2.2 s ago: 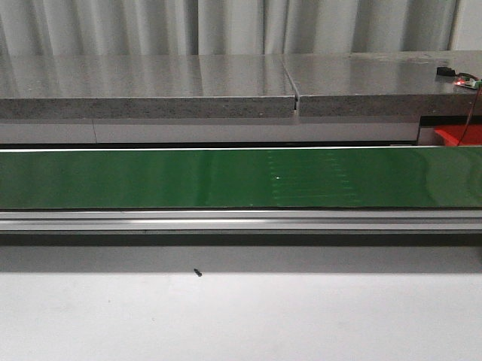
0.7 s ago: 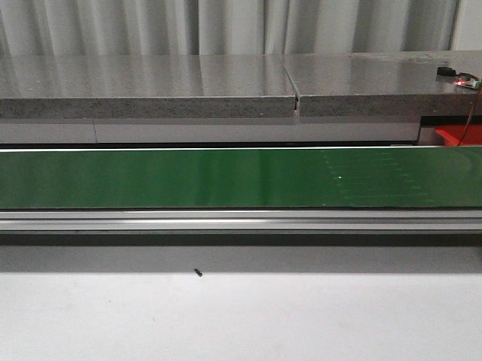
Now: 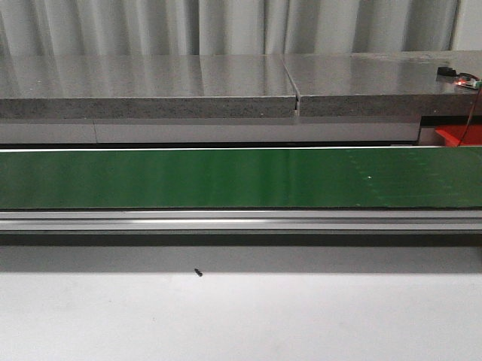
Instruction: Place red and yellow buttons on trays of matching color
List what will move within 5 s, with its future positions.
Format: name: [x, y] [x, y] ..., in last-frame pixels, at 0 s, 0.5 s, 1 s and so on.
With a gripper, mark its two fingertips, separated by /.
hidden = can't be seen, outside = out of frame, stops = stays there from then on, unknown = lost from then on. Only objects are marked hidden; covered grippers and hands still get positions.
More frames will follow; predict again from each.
yellow push button: hidden hidden hidden hidden hidden hidden [1, 167] [4, 161] [10, 150] [28, 150] [46, 150]

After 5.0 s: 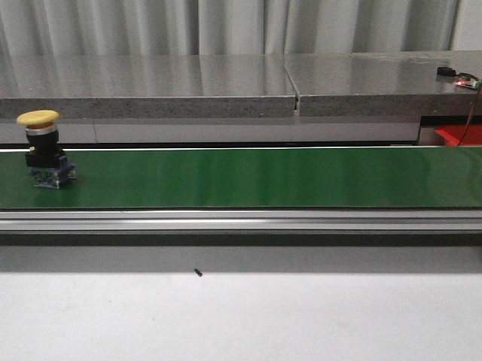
yellow push button: [46, 150] [68, 149] [90, 149] [111, 149] [133, 148] [155, 148] [175, 148] [195, 148] [216, 148] [238, 148] [259, 147]

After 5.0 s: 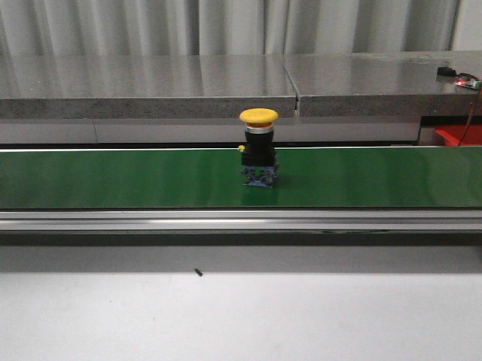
yellow push button: [259, 147] [281, 147] [303, 147] [325, 147] [348, 147] [372, 147] [395, 147] [416, 147] [432, 147] hidden hidden
yellow push button: hidden hidden hidden [1, 153] [10, 152] [24, 150] [42, 150] [63, 150] [85, 150] [105, 149] [127, 149]
robot's right gripper: outside outside outside outside outside [462, 42]/outside [396, 87]/[446, 98] [391, 128]/[433, 133] [423, 119]/[449, 122] outside outside

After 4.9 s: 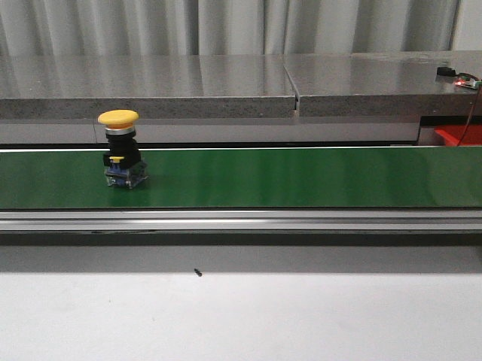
yellow push button: [122, 149] [145, 149] [168, 149] [189, 149] [210, 149] [231, 148] [252, 148] [274, 148] [295, 140] [375, 110] [478, 79]
robot's right gripper: outside outside outside outside outside [348, 81]/[392, 83] [290, 125]/[332, 123] [267, 130]/[308, 130] [275, 138]/[298, 137] [352, 82]/[376, 85] outside

